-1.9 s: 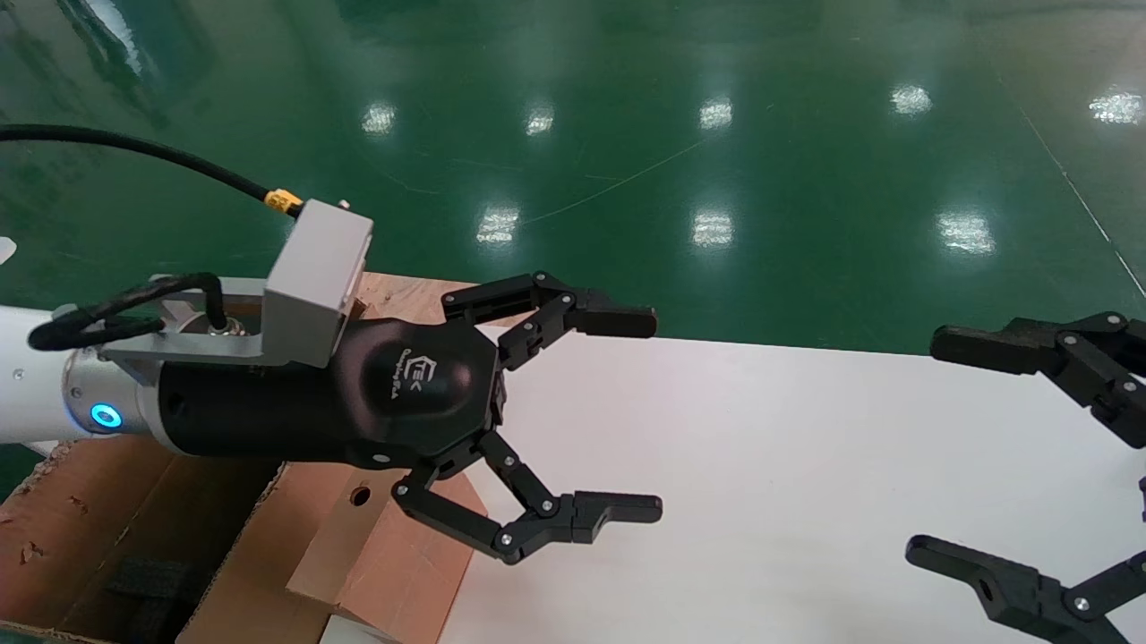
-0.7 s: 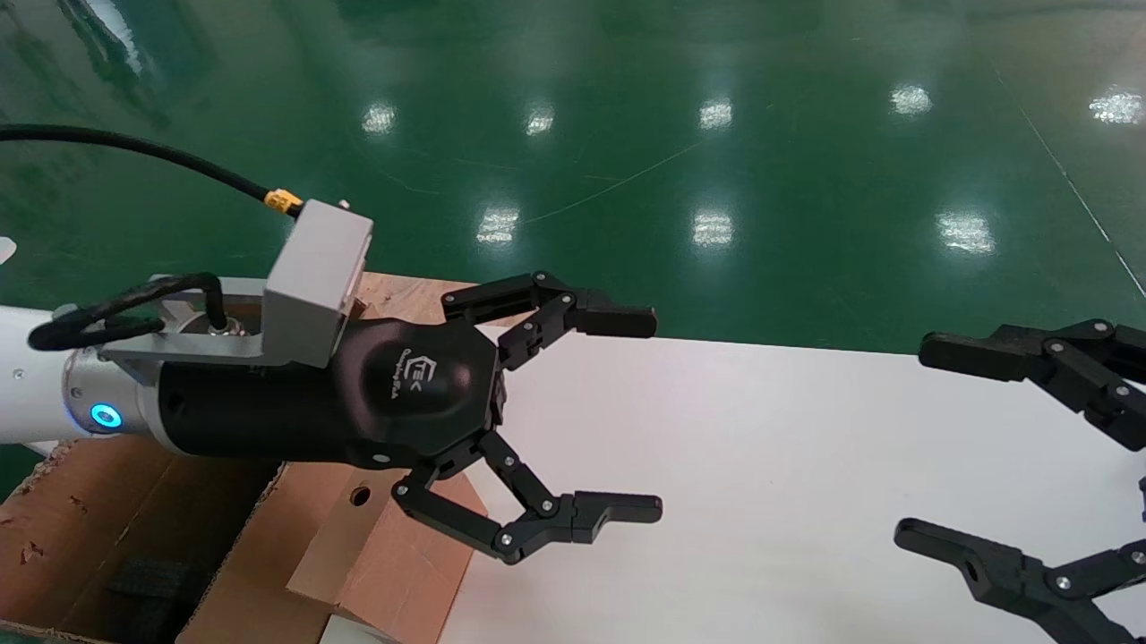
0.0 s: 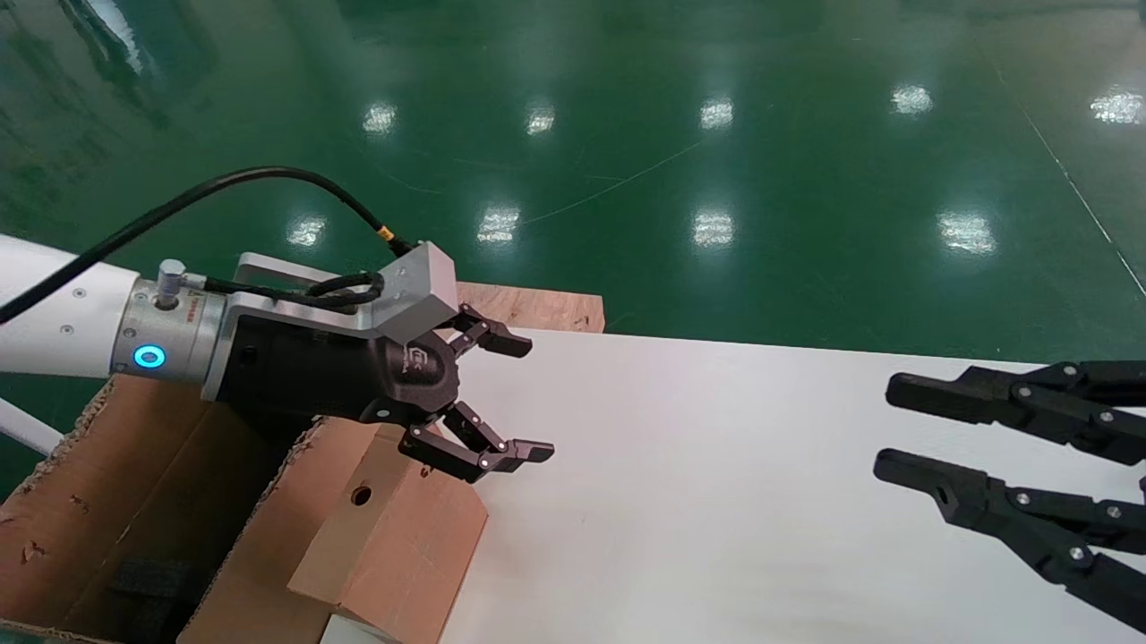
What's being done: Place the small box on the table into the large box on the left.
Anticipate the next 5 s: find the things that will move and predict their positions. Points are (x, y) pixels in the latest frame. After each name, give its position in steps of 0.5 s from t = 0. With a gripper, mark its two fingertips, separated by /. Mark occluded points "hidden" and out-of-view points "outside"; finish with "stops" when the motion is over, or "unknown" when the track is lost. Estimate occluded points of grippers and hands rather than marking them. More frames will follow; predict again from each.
robot's left gripper: (572, 438)/(563, 345) (554, 444)/(542, 362) (535, 403)/(510, 336) (536, 398)/(510, 333) (540, 355)/(504, 295) (502, 360)/(461, 305) (458, 425)/(422, 367) (434, 472)/(403, 409) (440, 492)/(411, 429) stops
robot's right gripper: (1115, 540)/(1127, 446) (1109, 501)/(1113, 476) stops

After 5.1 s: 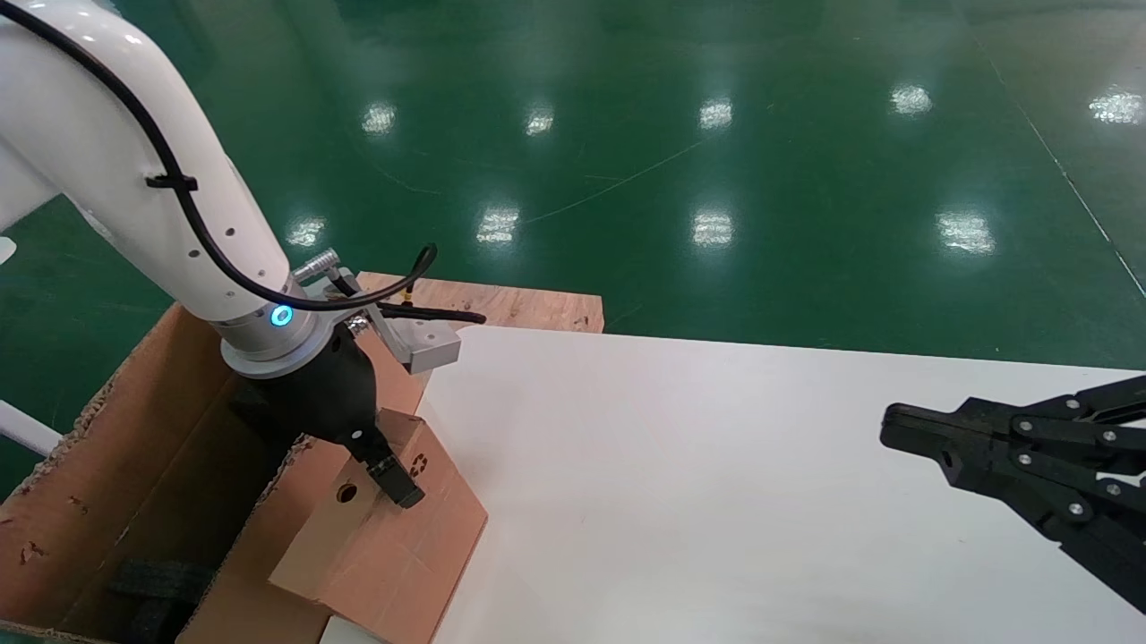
small cardboard box with round hole: (381, 528) (364, 526) (455, 283) (371, 102) (197, 89) (161, 258) (142, 325) (127, 367) (116, 406) (113, 440) (122, 454)
robot's left gripper: (440, 487)/(418, 438) (443, 452)/(431, 428) (493, 220)/(479, 207) (376, 35)/(359, 23) (228, 56)/(208, 43) (200, 209)/(182, 198) (173, 261)/(156, 252) (170, 300)/(154, 292) (169, 339)/(153, 331) (168, 367)/(153, 360) (173, 384)/(158, 377)

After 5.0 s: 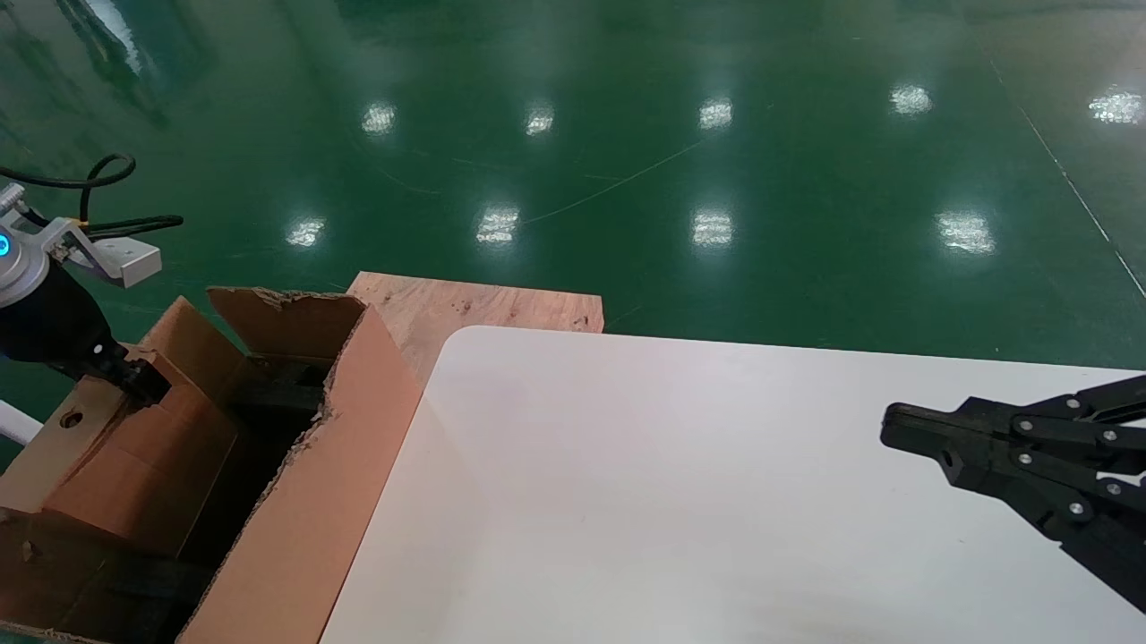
small cardboard box with round hole: (122, 454) (124, 465) (124, 475) (115, 477) (105, 483) (95, 500) (87, 504) (101, 504) (156, 501) (212, 498) (235, 497)
robot's left gripper: (173, 384)/(158, 377) (173, 398)/(158, 391) (173, 414)/(158, 407) (156, 421)/(142, 415) (136, 421)/(123, 417) (118, 437)/(105, 432) (115, 436)/(102, 431) (119, 437)/(99, 431) (129, 440)/(84, 425) (191, 402)/(128, 380) (394, 320)/(344, 295)
robot's right gripper: (1110, 492)/(1112, 481) (1110, 492)/(1112, 481) (1110, 492)/(1112, 481) (1110, 492)/(1112, 481) (1110, 492)/(1112, 481) (1110, 492)/(1112, 481) (1111, 492)/(1112, 481) (1111, 492)/(1112, 481) (1111, 496)/(1113, 477) (1115, 530)/(1125, 449) (1141, 590)/outside

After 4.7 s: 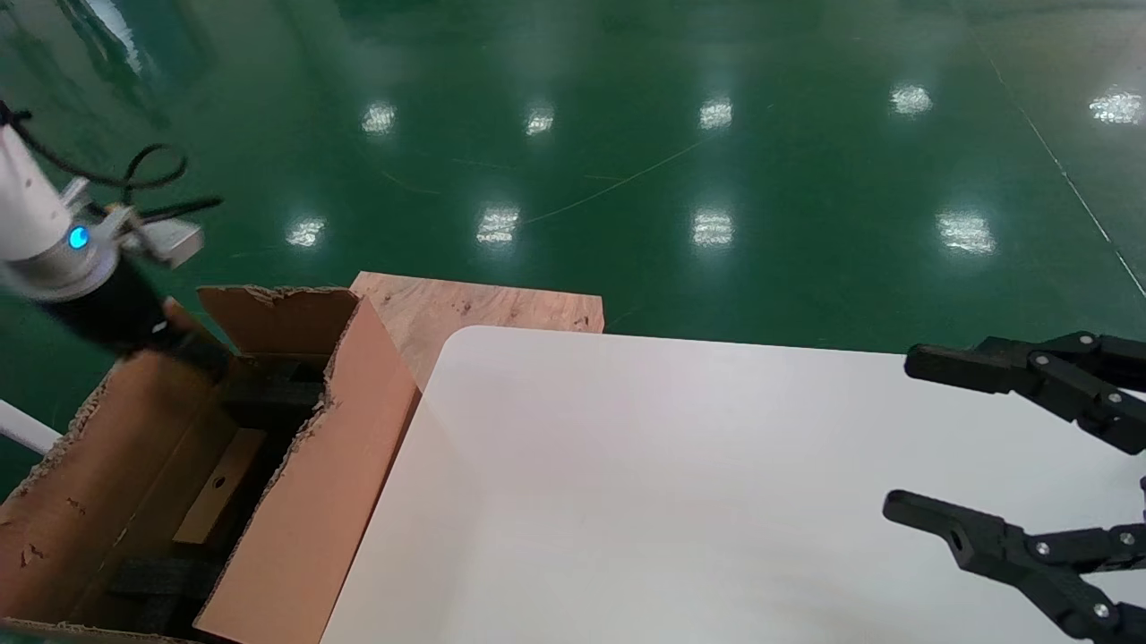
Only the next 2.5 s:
robot's left gripper: (269, 360)/(210, 338) (448, 320)/(402, 290) (500, 330)/(457, 294) (588, 389)/(556, 339) (664, 440)/(644, 365) (696, 472)/(689, 360)
robot's right gripper: (1122, 553)/(1137, 434) outside outside stops

